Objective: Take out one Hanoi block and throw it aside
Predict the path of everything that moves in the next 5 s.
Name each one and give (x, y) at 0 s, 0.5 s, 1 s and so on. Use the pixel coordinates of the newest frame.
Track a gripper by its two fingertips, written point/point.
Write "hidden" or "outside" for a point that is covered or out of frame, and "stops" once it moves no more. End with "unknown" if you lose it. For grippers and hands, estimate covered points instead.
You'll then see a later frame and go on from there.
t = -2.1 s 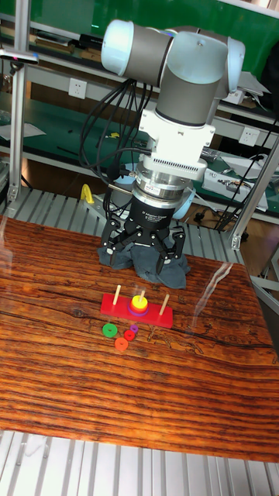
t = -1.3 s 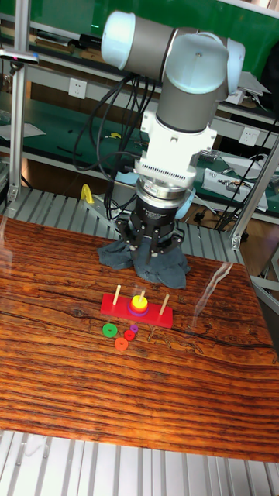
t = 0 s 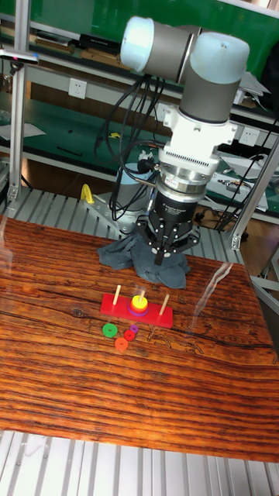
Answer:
black two-finger gripper: (156, 264)/(160, 265) (156, 266)/(159, 267) (153, 270)/(156, 271) (151, 273)/(154, 274) (149, 277)/(152, 278) (147, 281)/(152, 283) (143, 283)/(154, 285) (141, 283)/(155, 286) (138, 285)/(156, 287) (135, 286)/(156, 288) (133, 288)/(155, 291)

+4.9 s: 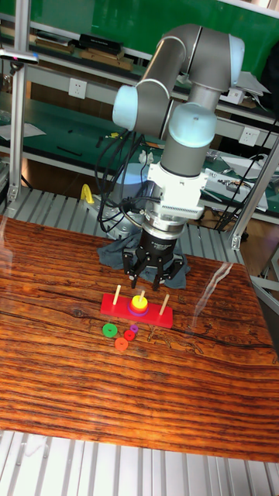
black two-finger gripper: (133, 288)/(155, 290) (133, 291)/(155, 293) (133, 294)/(155, 296) (132, 294)/(155, 296) (132, 296)/(153, 297) (131, 296)/(153, 298) (132, 297)/(154, 298) (133, 297)/(155, 298) (133, 295)/(155, 296) (131, 287)/(153, 289) (130, 286)/(151, 288)

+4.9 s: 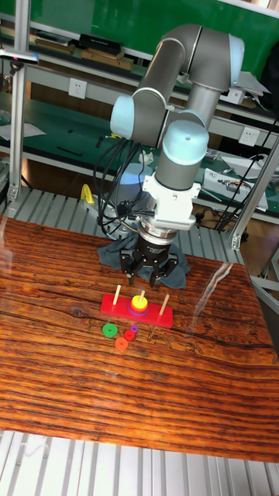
black two-finger gripper: (131, 285)/(152, 288) (129, 289)/(150, 292) (130, 294)/(151, 297) (129, 298)/(150, 301) (129, 300)/(150, 302) (130, 301)/(150, 303) (131, 302)/(149, 303) stops

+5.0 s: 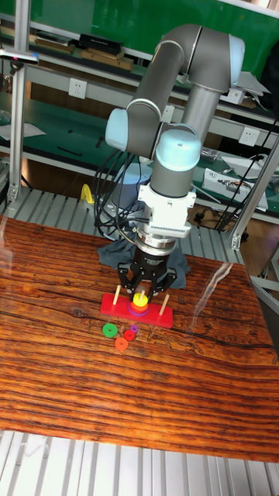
yellow Hanoi ring: (140, 300) (142, 296) (143, 292) (143, 289) (142, 288) (138, 293) (134, 297) (131, 302) (129, 310) (126, 316) (123, 320)
black two-finger gripper: (132, 302)/(150, 303) (133, 297)/(151, 299) (134, 293)/(151, 295) (134, 291)/(152, 292) (133, 290)/(151, 291) (128, 295)/(146, 296) (125, 299)/(143, 301) (122, 304)/(140, 306) (119, 312)/(138, 313) (117, 319)/(135, 320) (113, 322)/(132, 323)

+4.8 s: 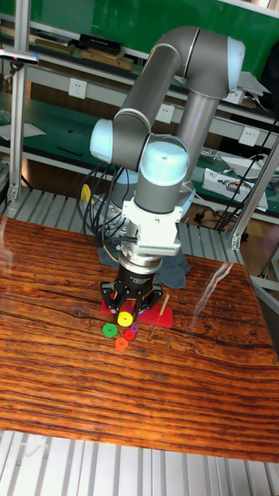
yellow Hanoi ring: (125, 319) (120, 320) (115, 321) (110, 321) (103, 319) (99, 321) (97, 322) stops
black two-finger gripper: (116, 321)/(134, 323) (110, 322)/(129, 324) (105, 323)/(124, 324) (100, 323)/(119, 324) (94, 322)/(112, 323) (88, 322)/(110, 322) (89, 319)/(112, 318) (96, 315)/(115, 315) (103, 313)/(117, 314) (108, 312)/(117, 313) (112, 310)/(117, 312)

